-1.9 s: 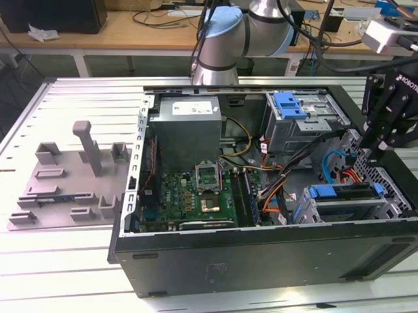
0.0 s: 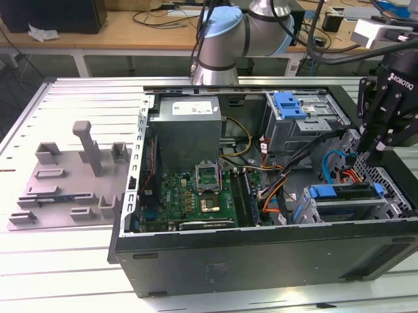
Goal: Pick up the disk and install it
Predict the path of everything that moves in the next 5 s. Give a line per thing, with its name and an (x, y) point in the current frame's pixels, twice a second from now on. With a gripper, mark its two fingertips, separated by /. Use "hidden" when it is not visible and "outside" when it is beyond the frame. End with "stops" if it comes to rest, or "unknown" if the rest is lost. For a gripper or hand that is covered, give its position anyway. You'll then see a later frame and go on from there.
gripper: (361, 150)/(369, 159) (356, 150)/(364, 158) (354, 151)/(362, 160) (350, 154)/(358, 163) (348, 155)/(356, 164) (350, 158)/(353, 161) (350, 159)/(352, 161) (351, 160)/(353, 162) (351, 161)/(353, 164) stops

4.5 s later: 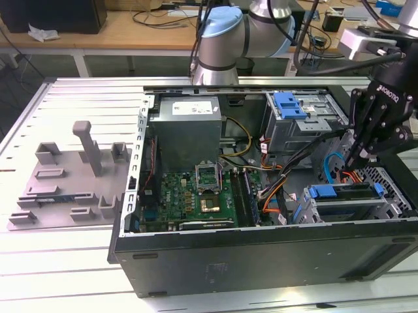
gripper: (351, 162)/(353, 165) (352, 163)/(354, 166) (353, 165)/(355, 168) (356, 167)/(358, 170) (356, 168)/(358, 170) (355, 168)/(357, 171) (355, 169)/(357, 172) stops

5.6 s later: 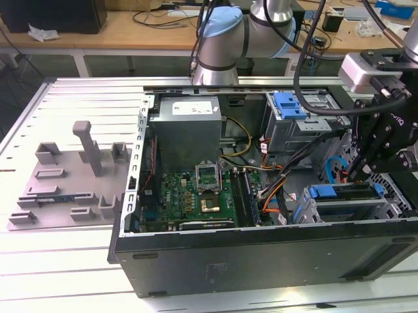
gripper: (354, 172)/(356, 175) (354, 173)/(356, 177) (353, 174)/(355, 177) (353, 175)/(354, 178) (352, 176)/(354, 179) (352, 176)/(354, 179) (352, 176)/(354, 179) (352, 177)/(354, 180) (352, 178)/(353, 181) stops

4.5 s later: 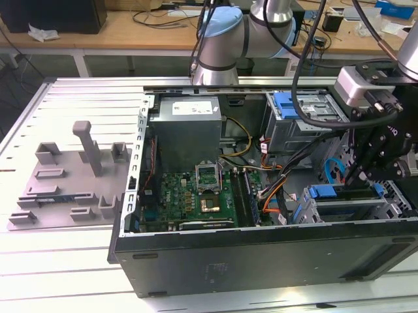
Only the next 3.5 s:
gripper: (351, 179)/(353, 182) (350, 180)/(352, 183) (349, 181)/(351, 184) (349, 181)/(351, 185) (349, 181)/(351, 185) (349, 180)/(351, 184) (351, 172)/(357, 182) (354, 164)/(360, 174)

